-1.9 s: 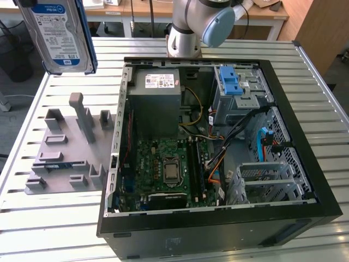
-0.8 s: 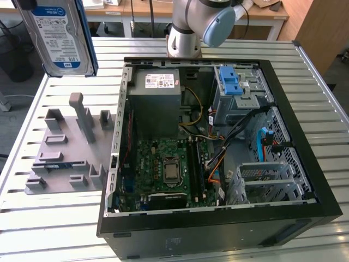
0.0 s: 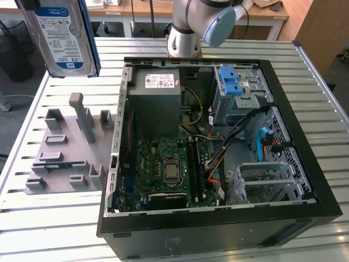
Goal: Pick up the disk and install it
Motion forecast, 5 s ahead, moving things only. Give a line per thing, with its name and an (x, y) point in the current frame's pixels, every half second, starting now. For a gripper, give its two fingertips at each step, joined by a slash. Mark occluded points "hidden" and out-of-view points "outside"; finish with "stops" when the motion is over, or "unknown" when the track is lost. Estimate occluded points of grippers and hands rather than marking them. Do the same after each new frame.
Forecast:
hard disk in blue caddy: (61, 31) (63, 31) (65, 32) (67, 32) (69, 32) (71, 32) (73, 32) (75, 32) (77, 32) (78, 32) (80, 33)
black robot gripper: (33, 9)/(38, 3) (36, 9)/(40, 4) (39, 9)/(43, 4) (41, 10)/(45, 4) (43, 10)/(48, 4) (46, 10)/(50, 4) (48, 10)/(52, 4) (50, 10)/(55, 5) (52, 10)/(56, 5) (54, 10)/(58, 5) (56, 11)/(60, 5)

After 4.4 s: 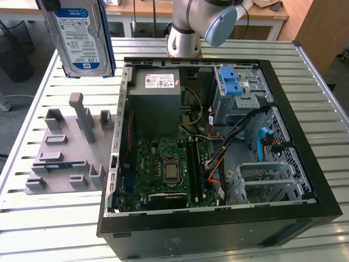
hard disk in blue caddy: (78, 32) (80, 33) (82, 33) (84, 33) (85, 33) (86, 34) (85, 37) (86, 40) (91, 41) (101, 43) (111, 43)
black robot gripper: (53, 10)/(58, 5) (56, 11)/(60, 5) (58, 11)/(62, 6) (60, 12)/(64, 6) (62, 12)/(66, 7) (62, 13)/(66, 7) (61, 16)/(65, 10) (62, 19)/(66, 13) (67, 21)/(70, 15) (78, 22)/(81, 16) (89, 23)/(92, 17)

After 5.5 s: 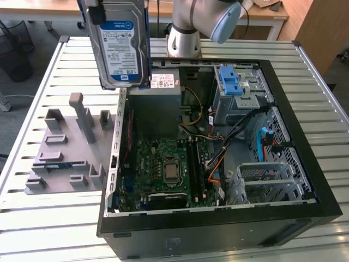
hard disk in blue caddy: (120, 44) (128, 44) (135, 44) (140, 44) (140, 44) (141, 44) (143, 44) (147, 44) (152, 44) (153, 46) (155, 47)
black robot gripper: (99, 23)/(101, 17) (109, 24)/(110, 17) (117, 24)/(118, 17) (122, 24)/(124, 17) (122, 24)/(124, 17) (123, 24)/(125, 17) (126, 24)/(127, 17) (129, 24)/(131, 18) (135, 25)/(136, 18) (136, 27)/(137, 20) (139, 29)/(140, 22)

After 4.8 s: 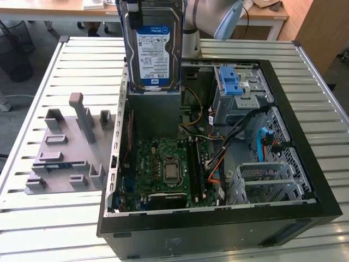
hard disk in blue caddy: (153, 47) (158, 48) (164, 48) (167, 48) (169, 49) (172, 49) (177, 50) (180, 51) (181, 53) (187, 54) (192, 54)
black robot gripper: (137, 28)/(138, 22) (142, 29)/(143, 22) (148, 29)/(148, 23) (151, 30)/(152, 23) (154, 30)/(154, 23) (157, 31)/(158, 25) (163, 31)/(163, 25) (166, 33)/(166, 26) (167, 35)/(167, 28) (173, 36)/(173, 29) (179, 37)/(179, 30)

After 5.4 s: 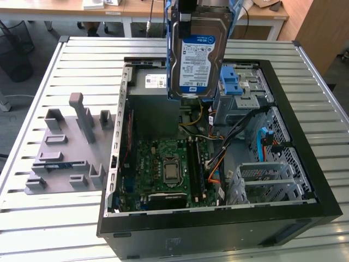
hard disk in blue caddy: (197, 55) (202, 55) (204, 55) (204, 55) (204, 56) (205, 60) (206, 65) (207, 70) (208, 76) (210, 84) (211, 92)
black robot gripper: (184, 37)/(184, 30) (189, 38)/(189, 30) (192, 38)/(191, 31) (192, 38)/(191, 31) (192, 40)/(192, 33) (193, 43)/(192, 35) (193, 48)/(193, 41) (194, 54)/(193, 46) (195, 60)/(194, 52) (196, 68)/(195, 60) (198, 77)/(197, 69)

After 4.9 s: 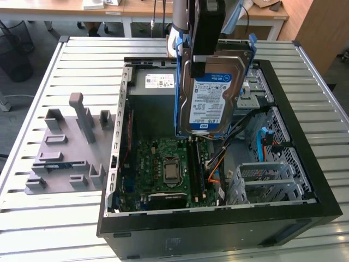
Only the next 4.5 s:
hard disk in blue caddy: (210, 91) (215, 95) (220, 99) (223, 106) (226, 112) (230, 115) (232, 115) (233, 116) (235, 116) (237, 116)
black robot gripper: (197, 76)/(196, 68) (203, 81)/(201, 72) (208, 85)/(207, 76) (210, 93)/(209, 83) (214, 100)/(212, 91) (219, 104)/(217, 94) (221, 105)/(219, 95) (222, 105)/(220, 95) (224, 105)/(222, 95) (227, 105)/(225, 96)

